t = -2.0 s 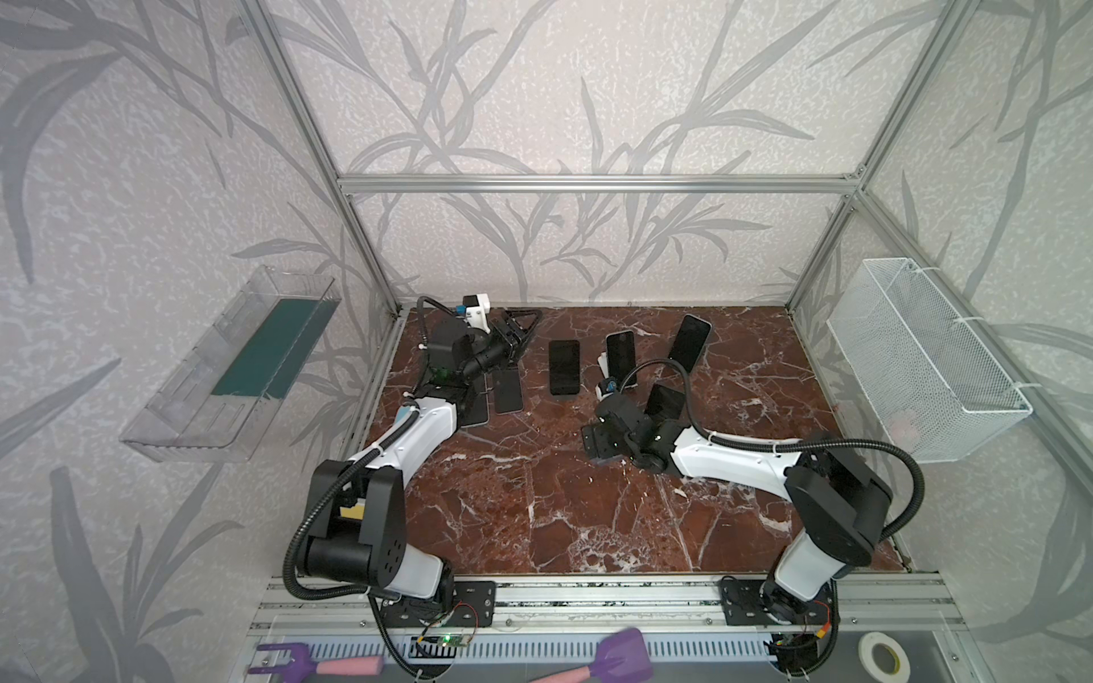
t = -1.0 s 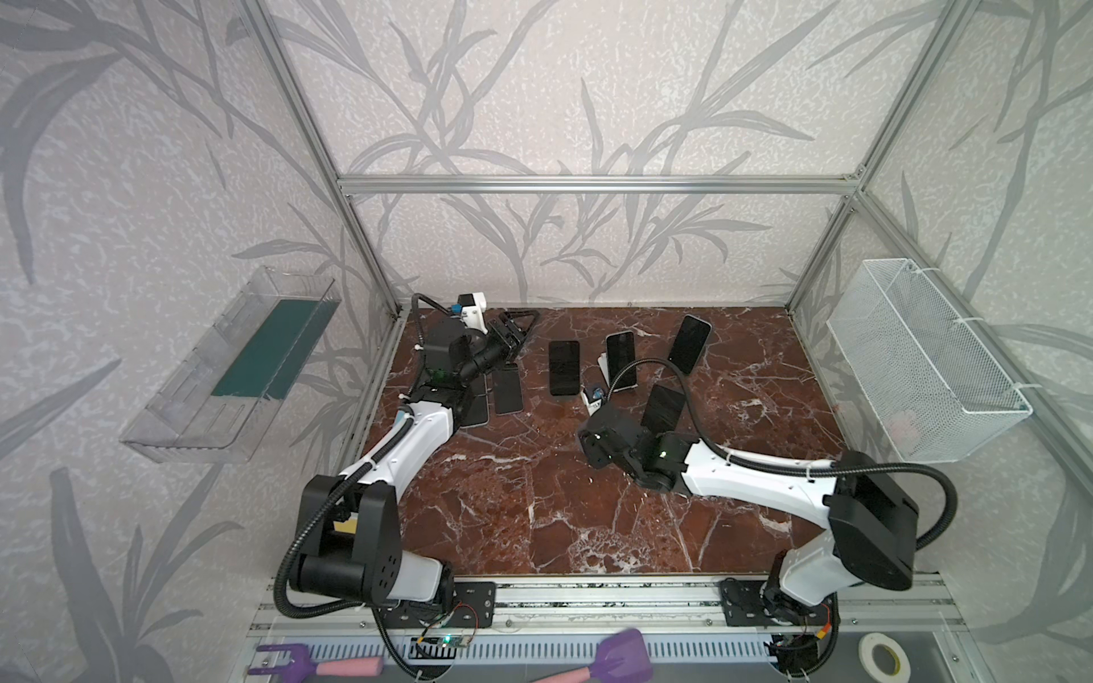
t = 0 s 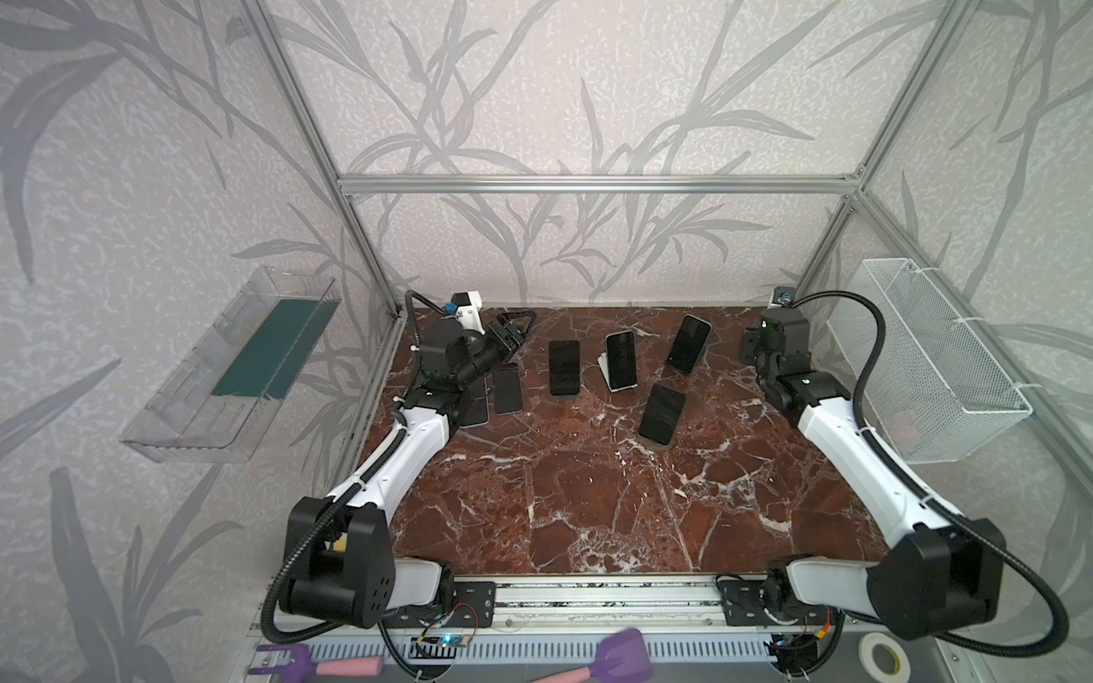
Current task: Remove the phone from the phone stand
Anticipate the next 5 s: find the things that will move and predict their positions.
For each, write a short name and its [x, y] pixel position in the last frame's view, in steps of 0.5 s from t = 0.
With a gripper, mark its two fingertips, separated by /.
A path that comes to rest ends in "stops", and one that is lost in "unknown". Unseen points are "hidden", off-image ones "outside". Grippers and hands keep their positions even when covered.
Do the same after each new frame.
purple-grey phone stand: [753, 345] [744, 378] stops
robot's left gripper: [526, 327]/[536, 315] [526, 334]/[538, 322] [521, 332]/[535, 322] [524, 334]/[542, 323] [518, 336]/[542, 326] [589, 362]/[619, 375] [638, 393]/[678, 418] [642, 400]/[683, 420] [650, 398]/[691, 417] [648, 398]/[688, 417] [646, 387]/[686, 407]
robot's right gripper: [751, 330]/[780, 334] [737, 368]/[760, 376] [727, 362]/[750, 371] [724, 367]/[757, 380] [728, 344]/[764, 358] [717, 409]/[746, 424] [717, 402]/[744, 419] [707, 401]/[730, 422] stops

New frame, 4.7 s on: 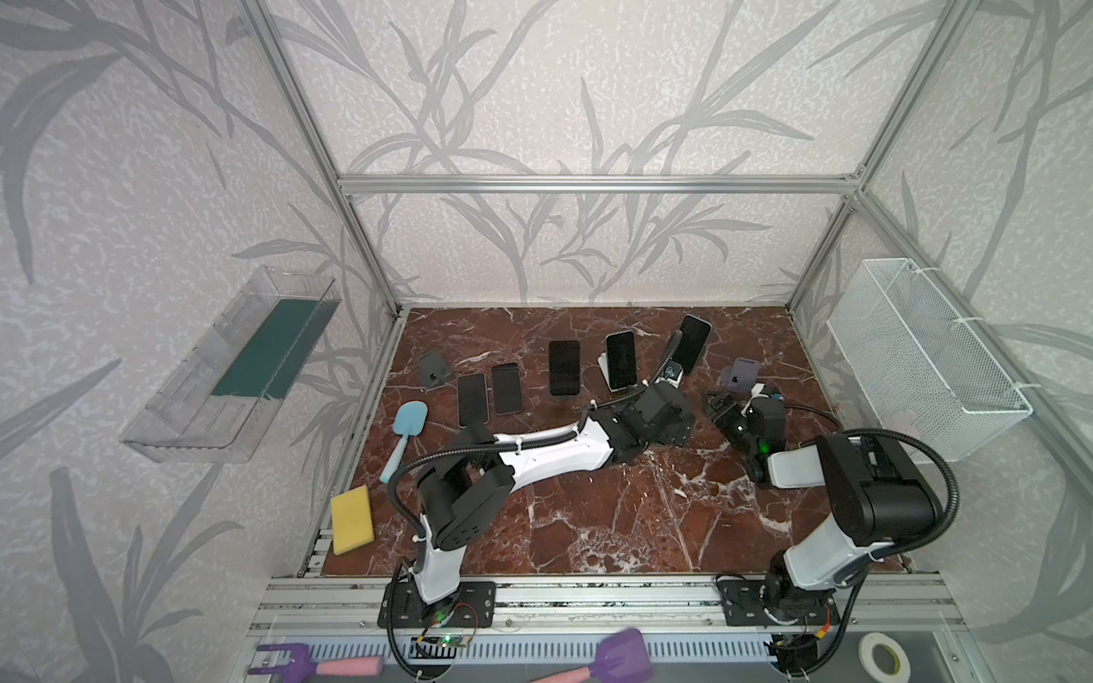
black smartphone: hidden hidden [661, 413] [661, 413] [661, 413] [661, 413] [661, 413] [658, 413] [635, 408] [533, 420] [503, 454]
robot's left gripper: [647, 394]/[687, 413] [648, 388]/[687, 408] [650, 387]/[687, 405] [653, 384]/[687, 400] [652, 388]/[684, 403] [656, 390]/[683, 404] [654, 391]/[681, 405] [652, 388]/[679, 403] [624, 380]/[653, 393] [516, 402]/[546, 402] [474, 447]/[503, 437]

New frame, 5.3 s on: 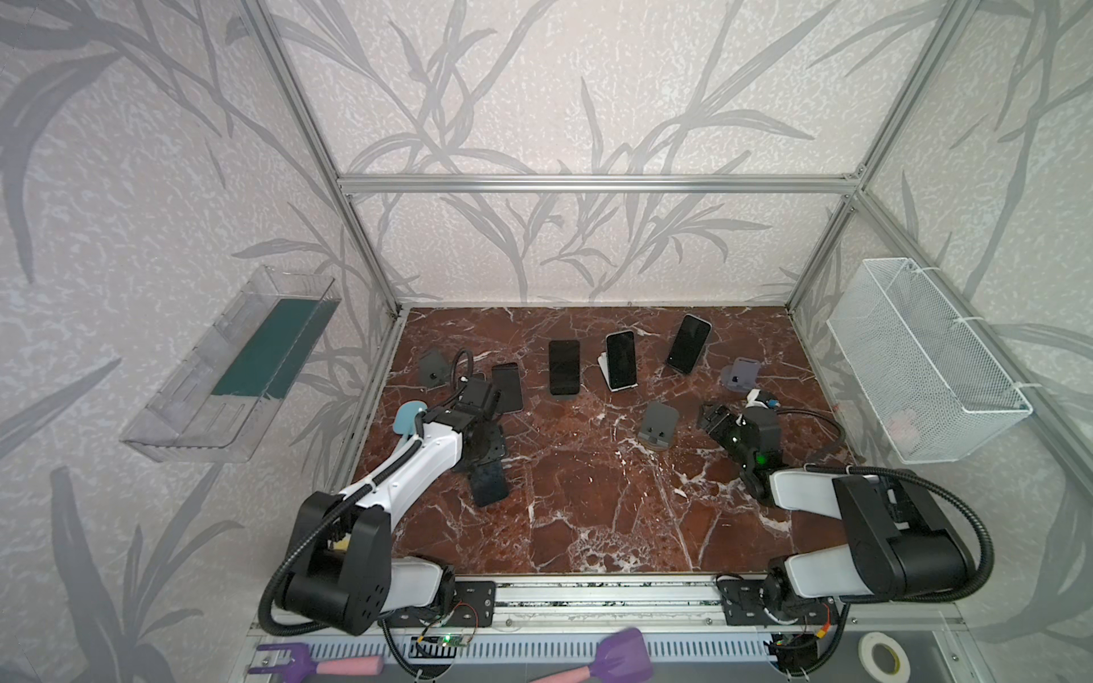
robot's left gripper: [470, 459]/[500, 450] [483, 468]/[512, 462] [484, 466]/[512, 460] [475, 466]/[509, 459] [471, 465]/[499, 460] [466, 455]/[497, 450] [461, 442]/[500, 435] [445, 352]/[482, 336] [448, 362]/[476, 340] [434, 353]/[462, 331] [442, 354]/[469, 333]
robot's right gripper: [704, 404]/[726, 423] [707, 402]/[728, 422] [709, 402]/[730, 421] [710, 400]/[731, 419] [711, 399]/[732, 418] [712, 399]/[734, 418] [714, 397]/[736, 417] [701, 391]/[728, 407] [619, 359]/[663, 358] [603, 362]/[649, 358] [645, 389]/[691, 390]

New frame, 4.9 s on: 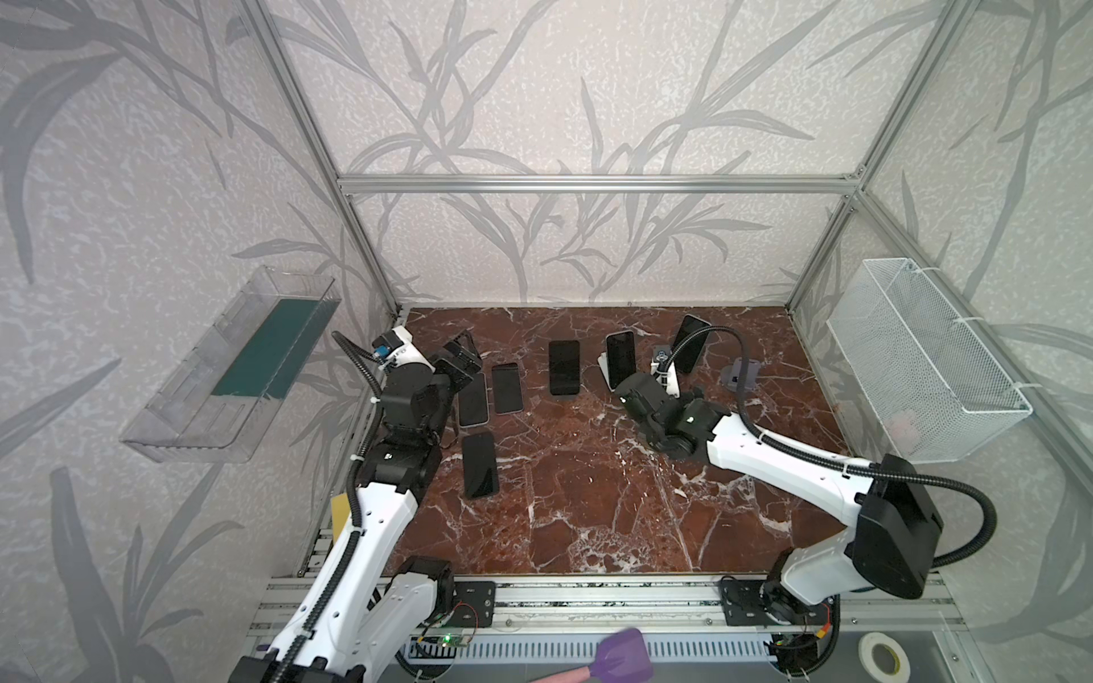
dark grey phone stand: hidden hidden [658, 425] hidden hidden hidden hidden hidden hidden hidden [762, 423]
robot's left gripper: [440, 354]/[467, 332] [447, 355]/[473, 334] [454, 356]/[479, 335] [455, 356]/[479, 335] [455, 354]/[480, 333] stops
robot's right gripper: [642, 388]/[688, 388] [647, 402]/[690, 406] [649, 409]/[690, 417] [645, 409]/[683, 419] [652, 411]/[683, 420] [656, 410]/[686, 416] [647, 405]/[689, 414] [653, 404]/[687, 418] [656, 406]/[684, 415] [688, 403]/[716, 411] [765, 401]/[791, 418]

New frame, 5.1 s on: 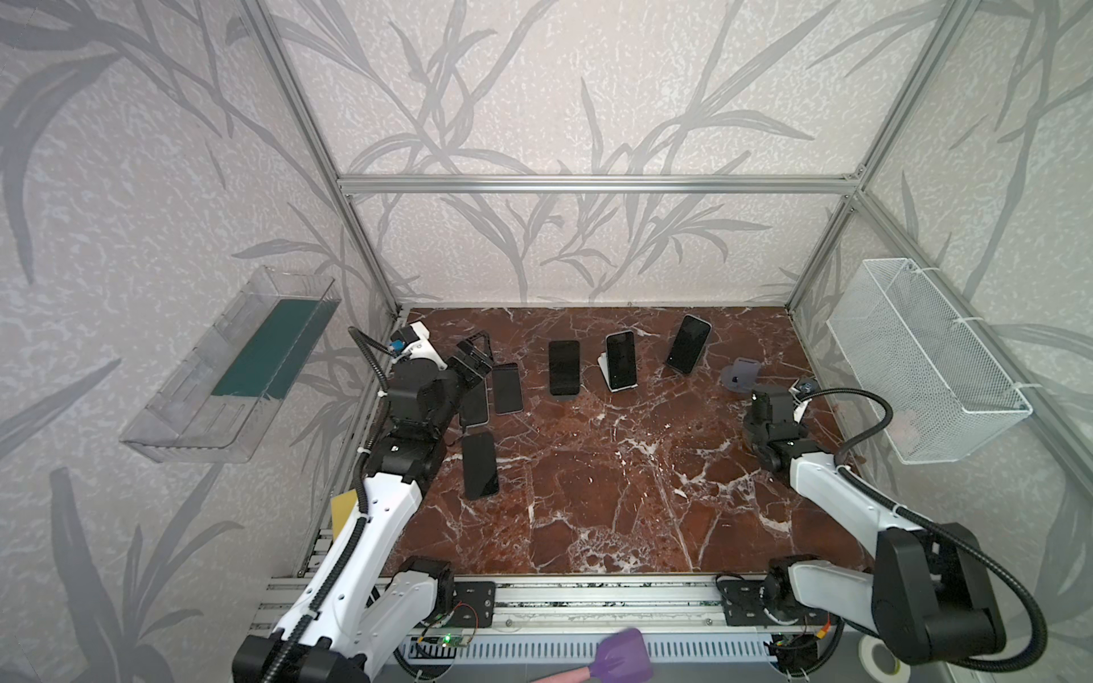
black smartphone: [564, 367] [564, 367] [564, 367] [564, 367] [564, 367] [564, 367] [564, 367] [564, 367] [564, 367] [568, 373] [588, 384]
robot's right gripper: [765, 406]/[791, 423] [757, 394]/[796, 417] [669, 364]/[715, 368] [551, 358]/[594, 353] [537, 347]/[578, 346] [546, 342]/[586, 343] [547, 347]/[583, 348] [554, 365]/[582, 364] [549, 351]/[578, 348] [554, 363]/[584, 357] [578, 373]/[610, 365]

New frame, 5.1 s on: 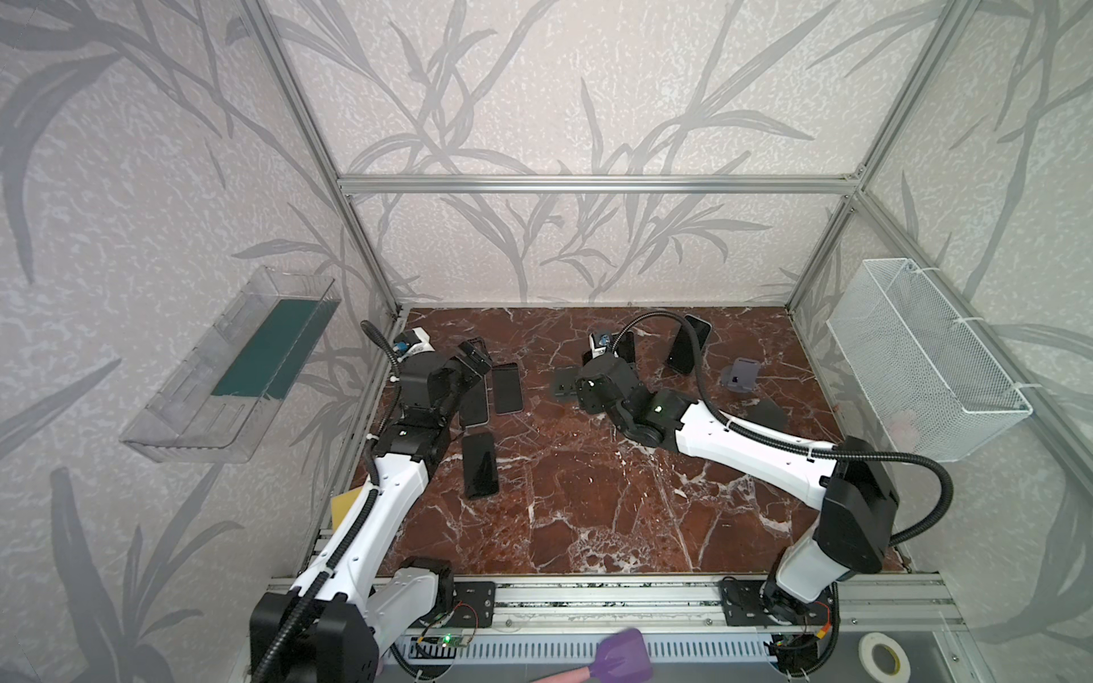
black smartphone: [593, 386] [570, 421] [545, 447] [534, 456] [524, 461] [523, 461] stops
robot's right gripper: [581, 378]/[612, 370] [557, 418]/[587, 408] [528, 450]/[557, 438] [514, 457]/[543, 446] [504, 462]/[533, 452] [504, 460]/[534, 450] [504, 456]/[534, 450] [500, 450]/[530, 449] [513, 463]/[545, 463] [503, 478]/[534, 478] [526, 435]/[567, 425]

